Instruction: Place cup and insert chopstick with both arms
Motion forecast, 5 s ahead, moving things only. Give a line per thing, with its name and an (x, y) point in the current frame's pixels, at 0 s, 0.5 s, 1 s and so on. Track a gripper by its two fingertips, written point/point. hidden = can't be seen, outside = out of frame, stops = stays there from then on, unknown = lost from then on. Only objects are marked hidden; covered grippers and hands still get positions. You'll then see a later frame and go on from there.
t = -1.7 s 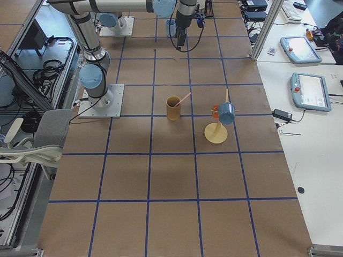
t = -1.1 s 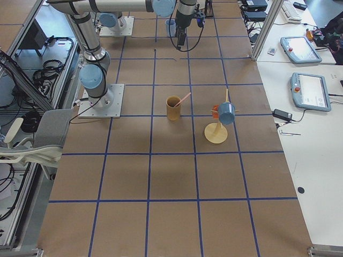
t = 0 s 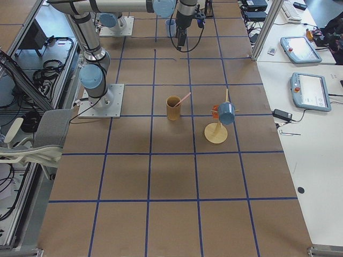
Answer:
pink chopstick: (181, 102) (181, 102) (181, 102) (181, 102) (181, 102) (180, 102) (179, 103) (178, 103) (178, 100) (179, 97) (179, 93)
robot's left gripper: outside outside outside outside outside (177, 1)/(178, 8) (174, 12)/(175, 18) (169, 17)/(170, 23) (170, 21)/(171, 23) (178, 20)/(178, 21) (178, 33)/(178, 33)
robot's right gripper: (177, 39)/(178, 50) (179, 41)/(180, 52) (184, 50)/(186, 59) (189, 67)/(187, 77) (188, 84)/(185, 96) (189, 92)/(186, 103) (190, 96)/(188, 103) (190, 94)/(187, 102) (189, 95)/(189, 98) (189, 95)/(189, 96) (192, 86)/(191, 87)

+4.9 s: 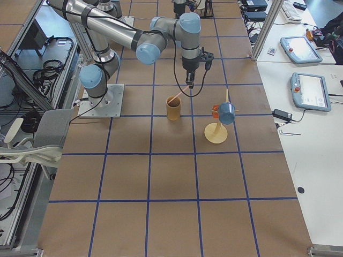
pink chopstick: (179, 94) (182, 84) (185, 75) (187, 65) (188, 57) (186, 48) (185, 39) (183, 32) (181, 33) (178, 33) (177, 37)
robot's left gripper: (178, 31)/(179, 31) (173, 45)/(173, 45) (171, 44)/(171, 44) (170, 44)/(170, 44) (172, 38)/(172, 43) (178, 23)/(178, 30) (183, 1)/(182, 7) outside outside outside outside
robot's right gripper: (192, 87)/(191, 88) (196, 74)/(195, 75) (201, 61)/(201, 62) (202, 55)/(201, 56) (201, 49)/(201, 50) (202, 37)/(201, 38) (196, 28)/(196, 29) (192, 19)/(192, 20) (188, 19)/(188, 19) (185, 22)/(184, 23) (182, 25)/(182, 26)

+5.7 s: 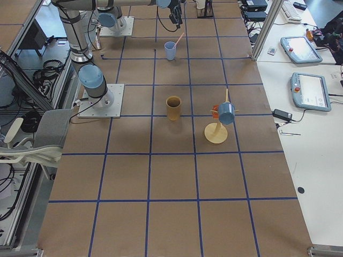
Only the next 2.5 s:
robot's right gripper: (181, 25)/(179, 29) (187, 18)/(183, 27) (192, 31)/(190, 39) (186, 45)/(185, 54) (180, 45)/(179, 55) (178, 40)/(178, 52)

